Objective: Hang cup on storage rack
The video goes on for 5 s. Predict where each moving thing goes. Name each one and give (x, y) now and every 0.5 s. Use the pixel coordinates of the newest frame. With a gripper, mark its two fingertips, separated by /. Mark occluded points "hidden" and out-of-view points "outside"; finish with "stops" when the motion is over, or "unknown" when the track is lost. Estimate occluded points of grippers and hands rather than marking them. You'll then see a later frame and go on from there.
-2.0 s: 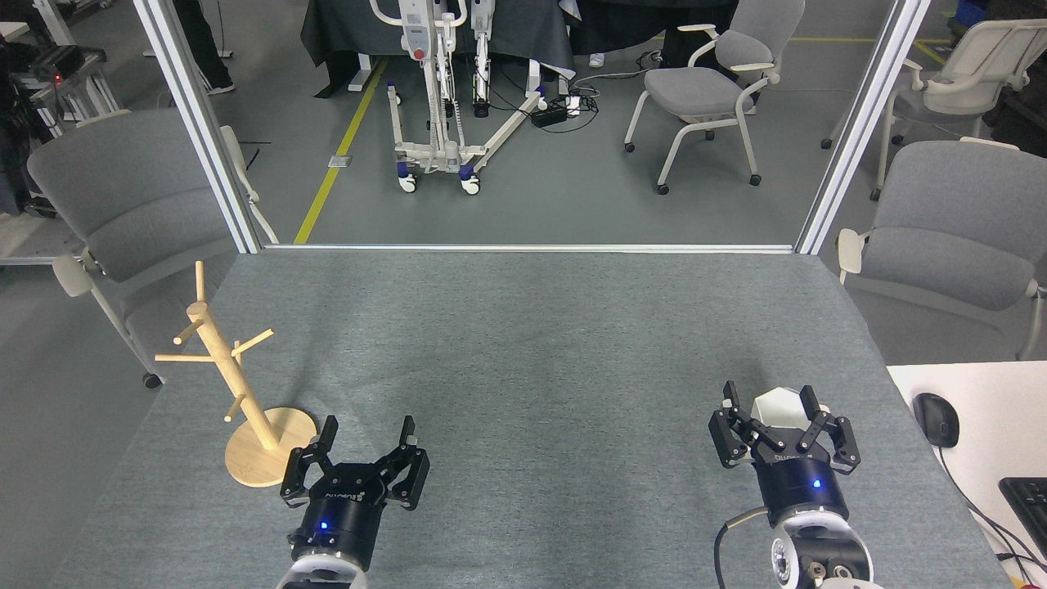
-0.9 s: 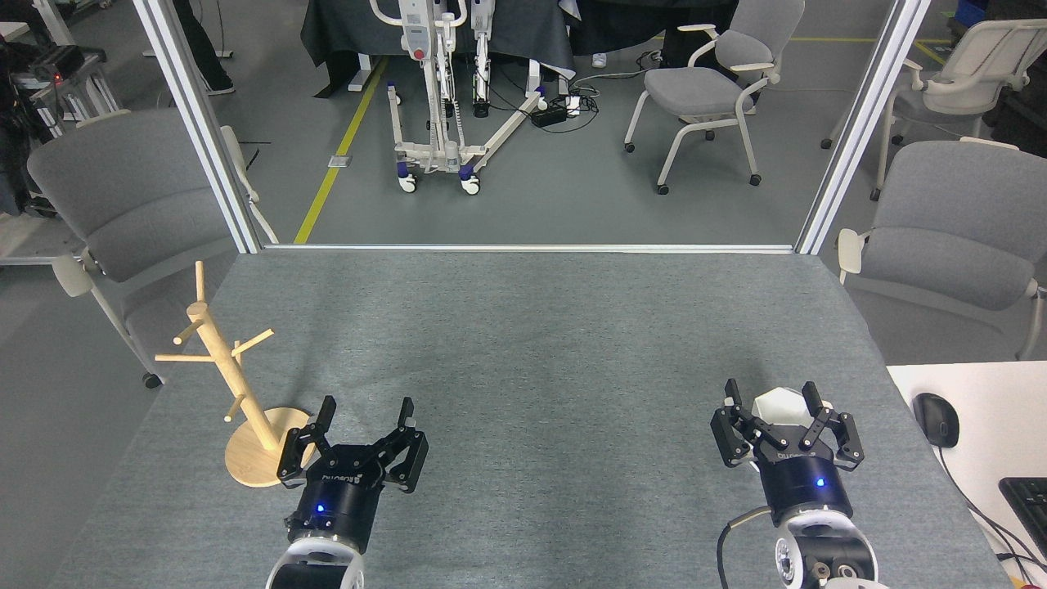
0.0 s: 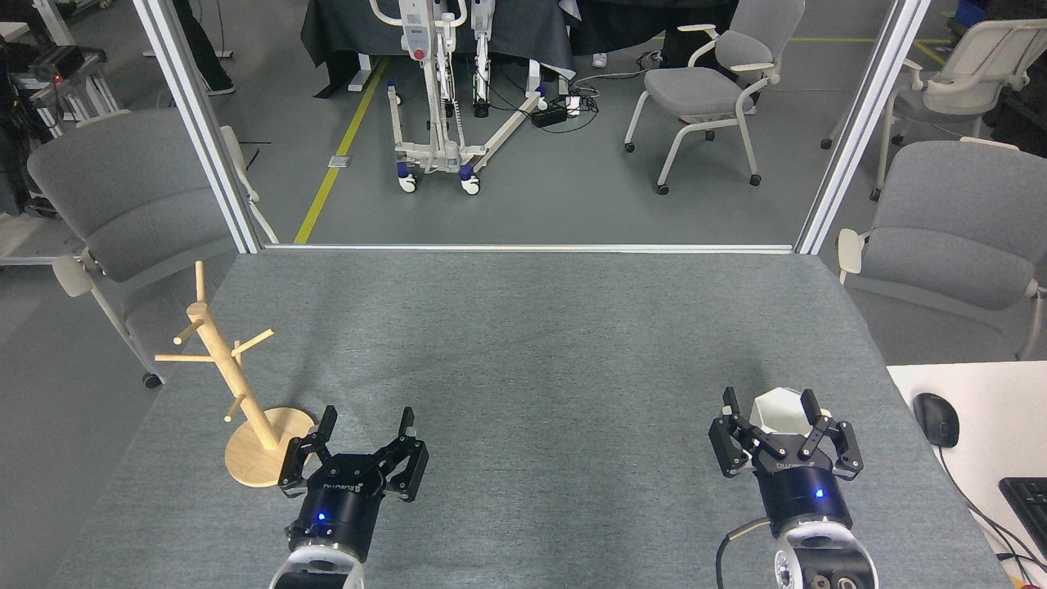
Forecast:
robot's left gripper: (325, 404)/(396, 403) (326, 408)/(397, 406) (327, 408)/(398, 407) (326, 410)/(397, 409) (326, 413)/(397, 412) (326, 416)/(397, 415) (327, 421)/(398, 420) (329, 430)/(399, 429) stops
robot's right gripper: (801, 396)/(729, 397) (824, 435)/(752, 428) (821, 455)/(751, 446) (814, 452)/(746, 442) (818, 438)/(752, 429) (820, 443)/(754, 435) (831, 432)/(764, 424) (821, 429)/(756, 422) (817, 424)/(752, 417) (811, 411)/(748, 403) (806, 408)/(744, 400)

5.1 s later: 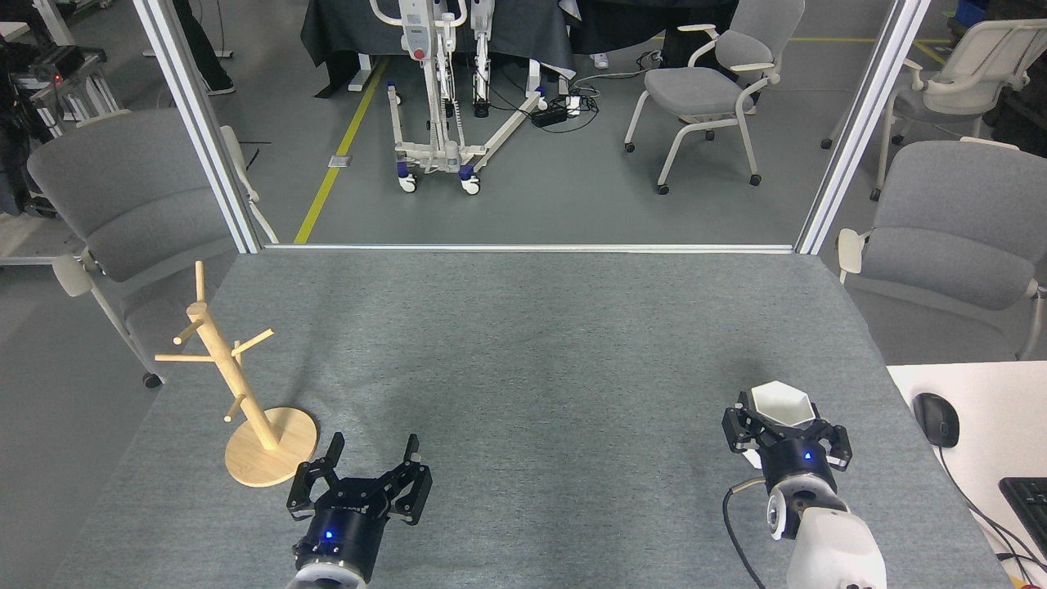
white hexagonal cup: (775, 425) (771, 422) (769, 387) (804, 316) (732, 318) (696, 323) (672, 329) (661, 336) (661, 340) (661, 340) (661, 350)
robot's left gripper: (333, 431)/(402, 430) (337, 419)/(406, 420) (356, 411)/(424, 418) (421, 388)/(485, 413) (520, 348)/(578, 399) (590, 343)/(643, 400) (596, 339)/(646, 392) (609, 324)/(659, 376) (625, 331)/(673, 386) (622, 332)/(672, 382) (626, 325)/(676, 374)
robot's right gripper: (805, 407)/(744, 400) (779, 399)/(757, 397) (775, 362)/(756, 361) (818, 286)/(795, 283) (747, 289)/(724, 283) (708, 298)/(685, 292) (682, 303)/(660, 299) (671, 310)/(651, 306) (672, 314)/(653, 311) (671, 315)/(654, 312) (670, 327)/(654, 324)

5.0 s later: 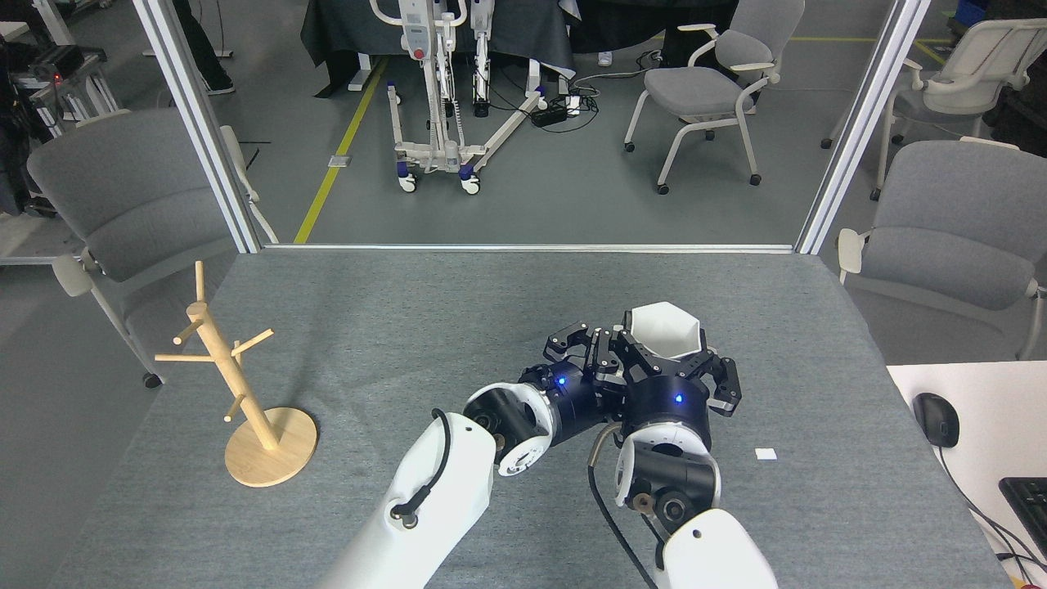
white hexagonal cup: (661, 350) (650, 350) (642, 353) (636, 353) (636, 350) (635, 347) (629, 368) (545, 405) (368, 434) (186, 476) (88, 443)
robot's left gripper: (626, 325)/(676, 374) (656, 350)/(656, 350) (652, 352)/(652, 352) (650, 351)/(650, 351) (651, 352)/(651, 352) (648, 356)/(648, 356) (647, 370)/(647, 370) (571, 403)/(571, 403) (411, 422)/(411, 422) (191, 482)/(191, 482) (107, 421)/(107, 421)
robot's right gripper: (670, 327)/(654, 324) (650, 330)/(637, 328) (649, 336)/(623, 331) (666, 348)/(591, 336) (666, 338)/(590, 328) (665, 318)/(587, 308) (663, 288)/(583, 279) (824, 274)/(756, 257) (839, 413)/(770, 411) (824, 423)/(755, 424) (816, 421)/(747, 423)

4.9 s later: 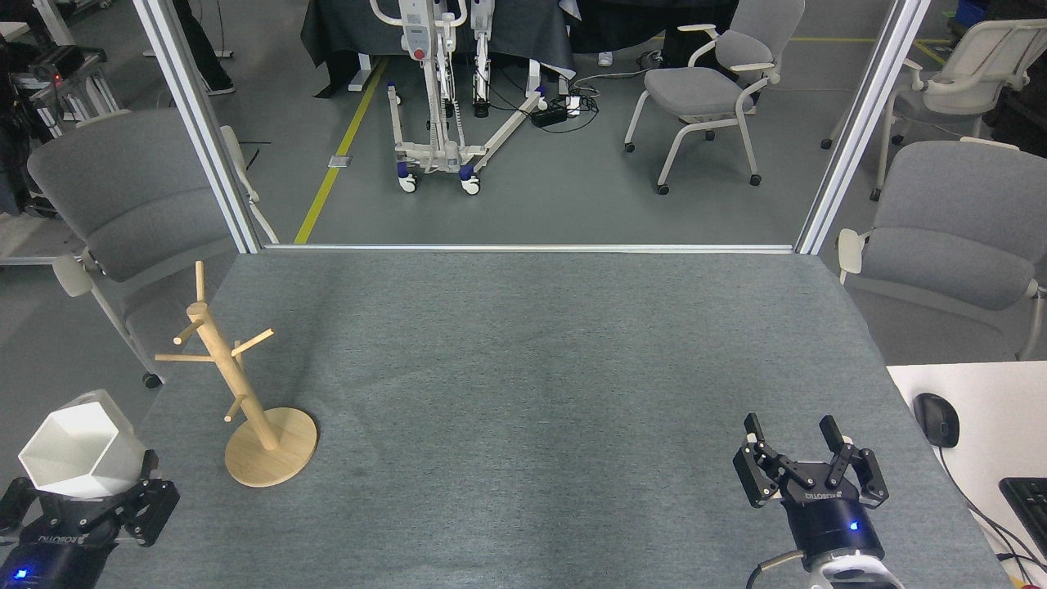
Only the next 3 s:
white hexagonal cup: (87, 452) (92, 416) (130, 383) (160, 383) (167, 389) (186, 399) (190, 401)
robot's left gripper: (112, 432)/(112, 432) (112, 399)/(112, 399) (141, 374)/(141, 374) (166, 373)/(166, 373) (122, 375)/(201, 389) (148, 405)/(224, 416) (211, 443)/(280, 449)
robot's right gripper: (820, 421)/(751, 422) (812, 404)/(742, 406) (812, 396)/(743, 397) stops

